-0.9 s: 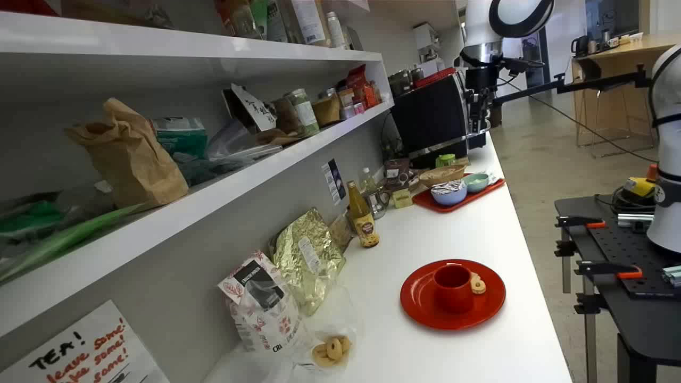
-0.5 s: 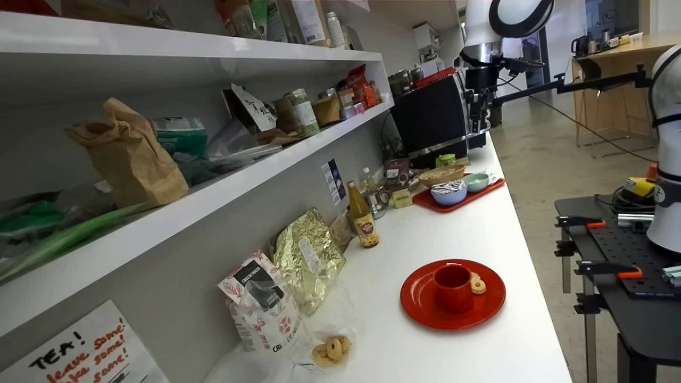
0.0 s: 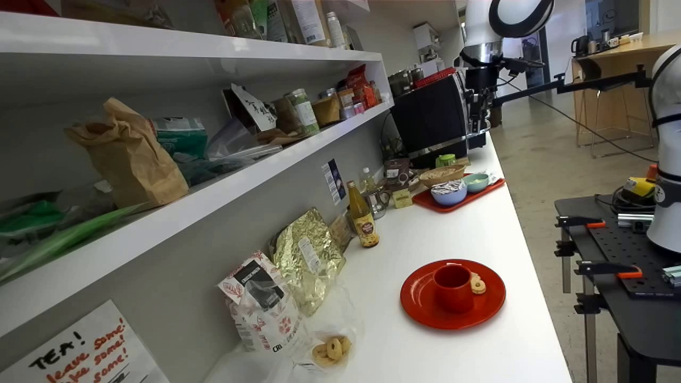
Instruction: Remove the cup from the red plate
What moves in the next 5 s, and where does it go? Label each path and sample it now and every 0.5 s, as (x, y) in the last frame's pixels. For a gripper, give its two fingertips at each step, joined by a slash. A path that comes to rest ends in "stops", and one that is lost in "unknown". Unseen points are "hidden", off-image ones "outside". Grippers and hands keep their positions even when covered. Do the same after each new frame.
red cup: (453, 288) (453, 288) (453, 288) (453, 288) (453, 288) (453, 288) (453, 288) (453, 288) (452, 290) (451, 292) (437, 277)
gripper: (479, 127)/(475, 134) (452, 137)/(450, 145) (423, 170)/(422, 182) (428, 209)/(426, 224) (451, 238)/(449, 258) (466, 251)/(464, 272) (463, 250)/(457, 271) (460, 252)/(450, 274) (467, 267)/(461, 283) (462, 274)/(461, 276) (446, 260)/(445, 262)

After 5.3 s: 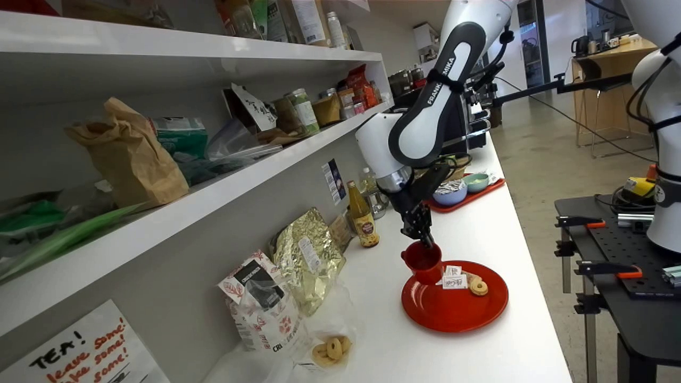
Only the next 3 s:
red cup: (424, 263) (394, 258) (381, 280) (396, 310) (416, 342) (427, 360) (427, 362)
gripper: (431, 245)/(429, 247) (404, 239)/(403, 241) (386, 256)/(385, 258) (401, 295)/(401, 297) (418, 324)/(419, 327) (419, 332)/(420, 335) (417, 329)/(422, 339)

